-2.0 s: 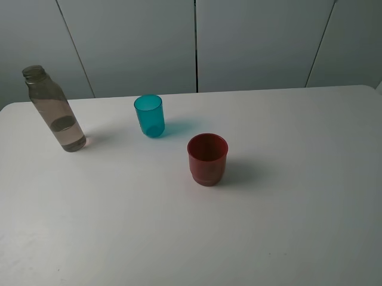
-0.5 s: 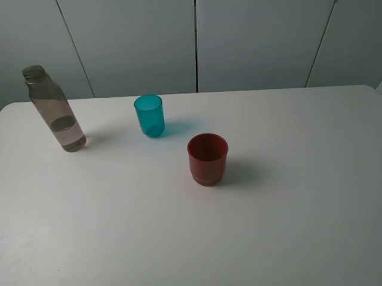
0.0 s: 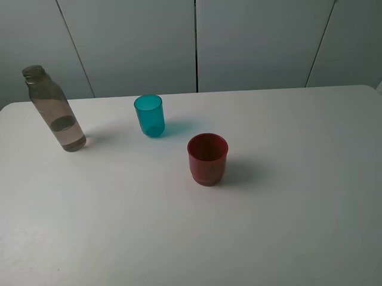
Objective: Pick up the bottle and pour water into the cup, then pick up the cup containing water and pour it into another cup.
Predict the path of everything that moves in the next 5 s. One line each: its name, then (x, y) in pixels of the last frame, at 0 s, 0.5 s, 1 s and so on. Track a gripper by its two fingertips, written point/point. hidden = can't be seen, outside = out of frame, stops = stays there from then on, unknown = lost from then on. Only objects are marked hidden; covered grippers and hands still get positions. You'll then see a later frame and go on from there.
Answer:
black robot gripper: outside outside (18, 97)/(0, 98) (29, 102)/(1, 105) (38, 99)/(5, 104) (53, 99)/(18, 103) (69, 100)/(34, 102) (78, 102)/(43, 103) (81, 105)/(47, 105) (80, 104)/(49, 105) (78, 103)/(51, 104)

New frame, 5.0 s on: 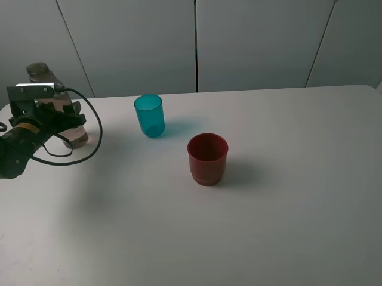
smoky transparent bottle: (58, 105) (63, 105) (94, 100) (105, 109) (100, 99) (99, 81) (100, 85) (100, 87) (103, 80) (108, 81) (110, 77)
black robot gripper: (78, 103)/(51, 104) (84, 104)/(57, 104) (113, 106)/(87, 97) (117, 117)/(98, 100) (112, 109)/(94, 89) (106, 94)/(93, 72) (105, 99)/(96, 73) (102, 100)/(98, 73) (104, 94)/(102, 66) (108, 94)/(110, 67) (109, 91)/(115, 65)

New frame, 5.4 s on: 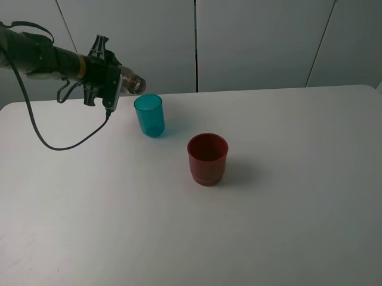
smoky transparent bottle: (111, 75) (111, 74) (111, 73) (112, 72) (112, 71) (112, 66) (112, 59) (112, 56) (113, 55) (116, 54) (117, 53)
black robot gripper: (109, 89)/(119, 63) (109, 88)/(122, 63) (109, 87)/(124, 63) (108, 86)/(125, 62) (108, 85)/(125, 62) (108, 79)/(126, 56) (108, 72)/(127, 49) (108, 69)/(127, 46) (109, 67)/(129, 45) (110, 64)/(132, 44) (111, 63)/(134, 44)

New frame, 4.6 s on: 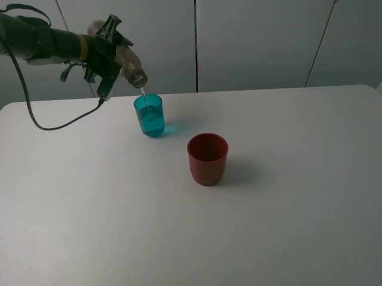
smoky transparent bottle: (117, 54) (118, 53) (119, 52) (121, 51) (121, 41) (109, 44) (90, 65) (78, 77) (70, 86) (72, 91) (75, 95)
black robot gripper: (111, 64)/(133, 44) (111, 62)/(134, 44) (113, 62)/(135, 43) (116, 62)/(136, 41) (131, 56)/(122, 34) (128, 55)/(106, 45) (111, 75)/(87, 68) (101, 83)/(77, 77) (93, 90)/(70, 84) (95, 95)/(71, 89) (96, 99)/(73, 94)

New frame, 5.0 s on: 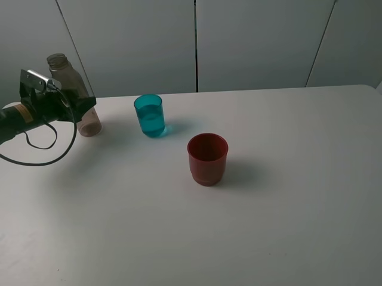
black robot gripper: (96, 99)/(73, 94) (96, 95)/(68, 87) (94, 67)/(64, 59) (97, 28)/(69, 20) (126, 76)/(101, 64) (142, 116)/(120, 103) (146, 128)/(124, 114) (153, 131)/(130, 117) (164, 121)/(140, 107) (170, 116)/(148, 102) (175, 119)/(152, 105)

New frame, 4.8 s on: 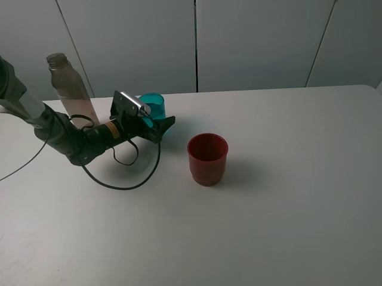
teal translucent cup: (153, 114) (154, 114) (154, 114) (156, 112) (157, 104) (159, 97) (162, 93) (173, 100) (179, 104) (181, 109) (184, 113)
black robot gripper: (175, 119)/(152, 105) (175, 119)/(152, 106) (175, 119)/(152, 106) (176, 119)/(153, 105) (177, 117)/(155, 96) (179, 115)/(157, 87) (180, 115)/(160, 81) (188, 124)/(171, 88) (191, 129)/(178, 92) (190, 133)/(181, 95) (190, 136)/(185, 99)

